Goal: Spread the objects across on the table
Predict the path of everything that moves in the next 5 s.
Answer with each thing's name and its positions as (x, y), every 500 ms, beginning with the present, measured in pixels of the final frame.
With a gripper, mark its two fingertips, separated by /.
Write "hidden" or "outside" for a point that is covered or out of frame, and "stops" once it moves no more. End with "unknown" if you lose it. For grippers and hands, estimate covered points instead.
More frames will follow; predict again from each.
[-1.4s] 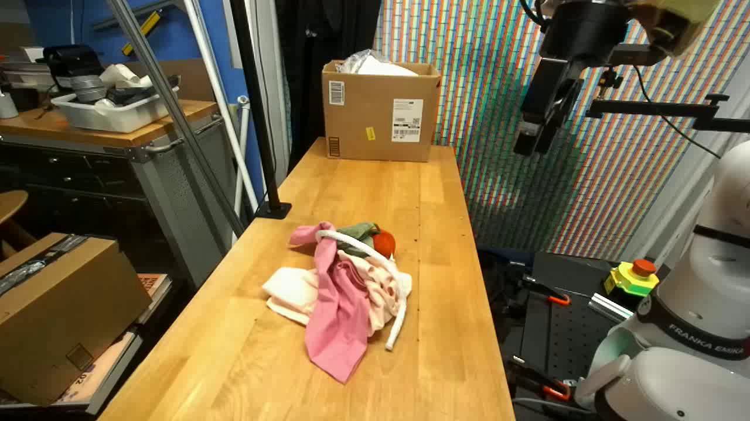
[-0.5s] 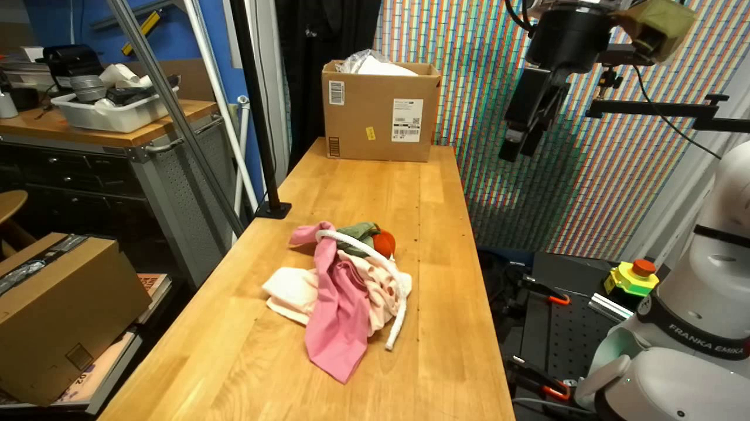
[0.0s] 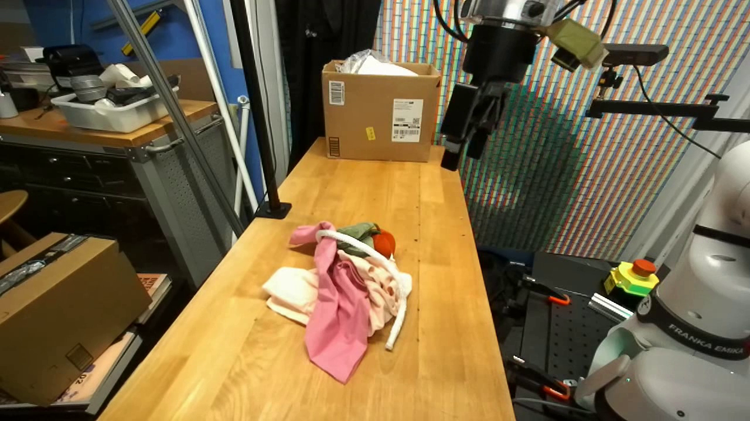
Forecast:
gripper: (472, 157)/(449, 168) (430, 166)/(405, 182) (393, 184)/(366, 205) (382, 198)/(358, 222) (377, 208)/(353, 232) (366, 221)/(346, 246) (358, 230)/(342, 257) (357, 233)/(344, 263) (356, 232)/(343, 262) (353, 240)/(344, 261) (349, 248)/(347, 252)

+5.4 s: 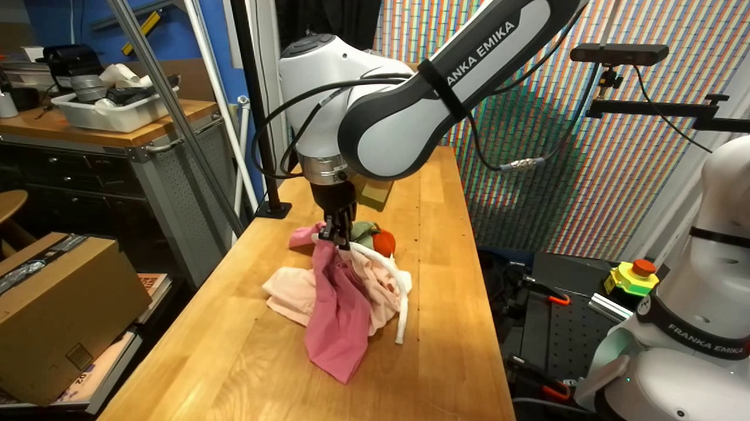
pink cloth: (333, 302) (330, 295) (326, 283) (320, 247) (311, 239) (277, 259) (252, 274) stops
peach printed shirt: (337, 290) (336, 275) (336, 258) (341, 230) (344, 204) (342, 171) (349, 144) (372, 144) (381, 157) (385, 174) (385, 189)
white rope: (379, 274) (370, 247) (361, 218) (356, 172) (349, 127) (349, 78) (357, 42) (386, 47) (409, 66) (422, 94) (428, 121)
red plush radish with green leaves: (369, 241) (370, 235) (370, 229) (366, 219) (354, 222) hidden hidden (354, 230) stops
gripper: (346, 243)/(345, 247) (344, 221)/(342, 225) (344, 174)/(342, 178) (346, 137)/(344, 141) (338, 78)/(334, 83) outside/(329, 0) outside outside (414, 23)/(410, 26) (430, 53)/(426, 55) (426, 81)/(422, 83)

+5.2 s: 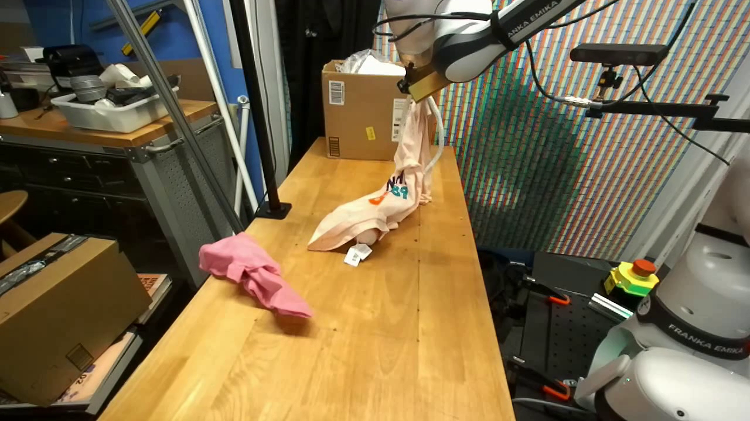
peach printed shirt: (384, 194) (380, 204) (377, 211) stops
white rope: (428, 132) (430, 163) (438, 175) stops
gripper: (427, 90)/(423, 92) (431, 109)/(422, 114) (437, 118)/(413, 131) (426, 138)/(398, 152) (426, 161)/(400, 175) (430, 182)/(399, 190) (428, 191)/(393, 190) (426, 206)/(393, 198) (422, 216)/(390, 206) (418, 224)/(386, 216) (414, 211)/(384, 205)

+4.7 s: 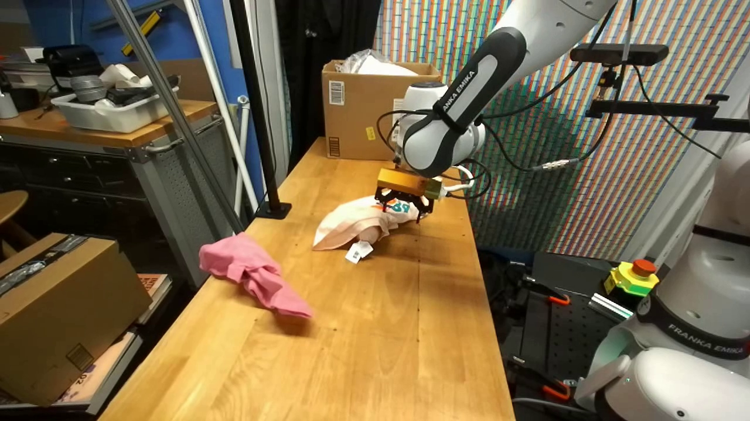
peach printed shirt: (376, 212) (376, 212) (376, 212) (376, 212) (376, 212) (377, 211) (375, 211) (372, 208) (373, 194) (372, 170) (370, 158)
gripper: (416, 221)/(385, 213) (413, 206)/(382, 200) (413, 210)/(384, 203) (415, 218)/(386, 210) (417, 223)/(388, 215) (409, 223)/(394, 218) (399, 220)/(396, 219) (387, 195)/(383, 195) (384, 153)/(380, 152) (384, 121)/(379, 121) (381, 94)/(376, 93)

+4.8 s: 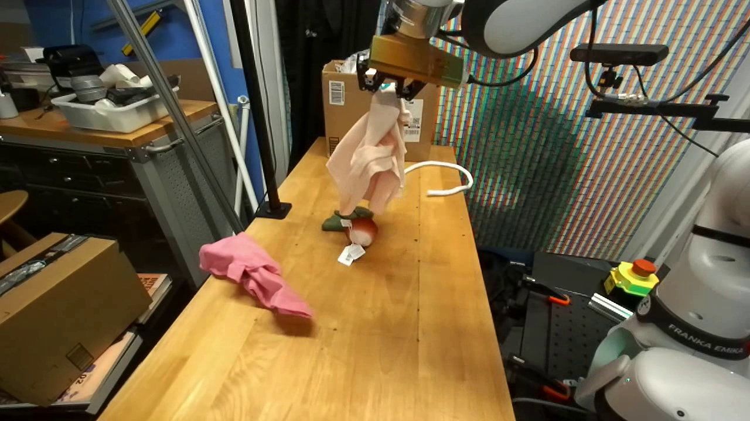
peach printed shirt: (369, 153) (372, 166) (375, 179) (409, 211) (429, 255) (435, 301) (444, 332) (454, 349) (434, 378) stops
gripper: (382, 103)/(377, 102) (379, 92)/(373, 90) (378, 117)/(373, 115) (410, 148)/(405, 147) (429, 189)/(424, 188) (435, 242)/(430, 242) (450, 278)/(446, 278) (459, 298)/(453, 298) (467, 295)/(438, 293) (466, 281)/(429, 283) (489, 218)/(467, 230)

